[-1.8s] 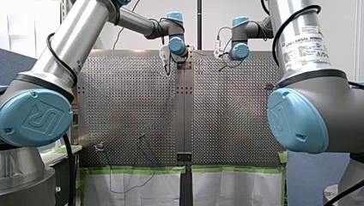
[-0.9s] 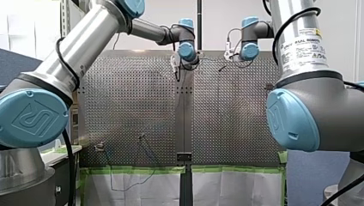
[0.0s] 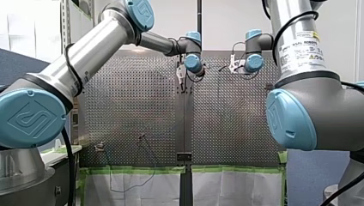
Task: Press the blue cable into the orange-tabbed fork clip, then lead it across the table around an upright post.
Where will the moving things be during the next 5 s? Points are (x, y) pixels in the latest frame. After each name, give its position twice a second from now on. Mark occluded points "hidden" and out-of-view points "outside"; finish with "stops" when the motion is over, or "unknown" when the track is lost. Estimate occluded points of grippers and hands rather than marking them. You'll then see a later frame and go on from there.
blue cable: (159, 121) (160, 121) (162, 120) (164, 119) (165, 119) (167, 118) (170, 117) (174, 116) (177, 115) (178, 113) (181, 111)
robot's left gripper: (201, 72) (201, 76) (201, 76) (201, 76) (202, 76) (201, 77) (201, 77) (200, 77) (200, 77) (199, 78) (199, 80)
robot's right gripper: (247, 69) (244, 86) (244, 98) (245, 105) (248, 115) (251, 123) (257, 134) (270, 148) (274, 151) (273, 156) (275, 162)

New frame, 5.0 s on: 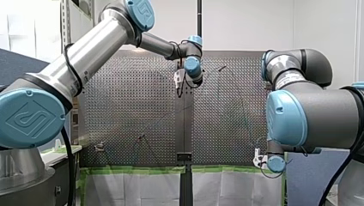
robot's left gripper: (199, 80) (201, 81) (205, 69) (212, 64) (216, 64) (214, 64) (214, 64) (210, 62) (200, 50) (193, 39) (183, 27)

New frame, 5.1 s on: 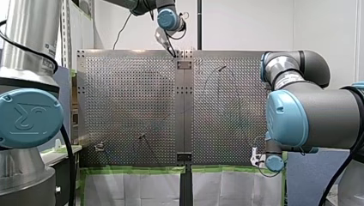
robot's left gripper: (181, 24) (176, 29) (174, 45) (171, 63) (166, 79) (157, 94) (152, 106) (157, 107) (154, 102) stops

